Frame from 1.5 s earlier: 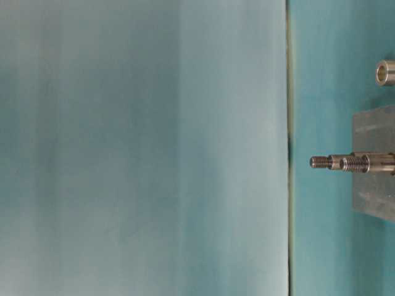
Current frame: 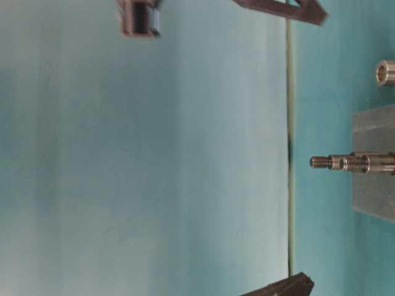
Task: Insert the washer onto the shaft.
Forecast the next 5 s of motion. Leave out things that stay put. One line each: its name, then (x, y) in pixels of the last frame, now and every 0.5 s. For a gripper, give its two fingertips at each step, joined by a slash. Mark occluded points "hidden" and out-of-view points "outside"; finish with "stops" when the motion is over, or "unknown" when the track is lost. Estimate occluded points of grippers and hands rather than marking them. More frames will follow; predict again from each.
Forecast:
small metal washer: (386, 73) (386, 73) (386, 73) (384, 72) (381, 72) (379, 72) (312, 139) (307, 157) (315, 160) (326, 161) (334, 162)
robot's left gripper: (276, 278)/(277, 279) (277, 273)/(278, 274) (287, 267)/(288, 268) (290, 265)/(291, 266) (290, 265)/(291, 266) (292, 265)/(293, 266) (294, 264)/(295, 265) (296, 263)/(297, 265) (301, 262)/(302, 263) (306, 264)/(308, 266) (307, 265)/(308, 266)
robot's right gripper: (319, 19)/(318, 19) (369, 61)/(343, 60) (387, 87)/(357, 83) outside/(372, 77) outside/(379, 79) (389, 80)/(375, 79) (293, 153)/(284, 150) (312, 166)/(299, 164) (318, 170)/(305, 167) (329, 169)/(315, 166) (363, 174)/(334, 166)

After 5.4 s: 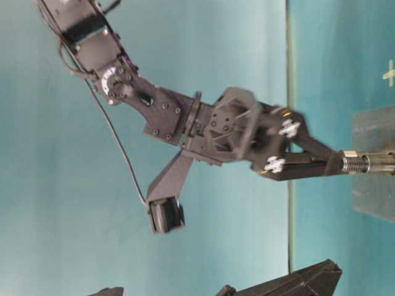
large metal washer: hidden hidden hidden hidden hidden hidden (356, 96) (317, 141) (342, 161) (354, 163) (385, 164)
robot's left gripper: (304, 263)/(306, 264) (310, 263)/(311, 265) (307, 250)/(308, 251) stops
robot's right gripper: (347, 175)/(324, 164) (353, 169)/(327, 160) (353, 71)/(329, 75) outside/(392, 65) outside outside (385, 85)/(370, 83) (319, 157)/(310, 150) (348, 174)/(336, 165) (361, 175)/(346, 167) (386, 182)/(350, 164)

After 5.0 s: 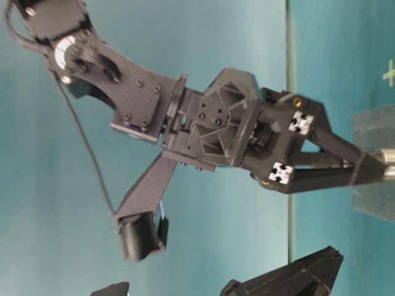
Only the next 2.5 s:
robot's left gripper: (305, 250)/(307, 251) (303, 248)/(305, 249) (292, 243)/(293, 244) (282, 249)/(283, 250) (266, 256)/(267, 257) (267, 257)/(267, 258)
robot's right gripper: (387, 182)/(351, 165) (376, 181)/(346, 163) outside/(368, 171) (306, 157)/(288, 145) (269, 106)/(261, 107) (315, 64)/(301, 73)

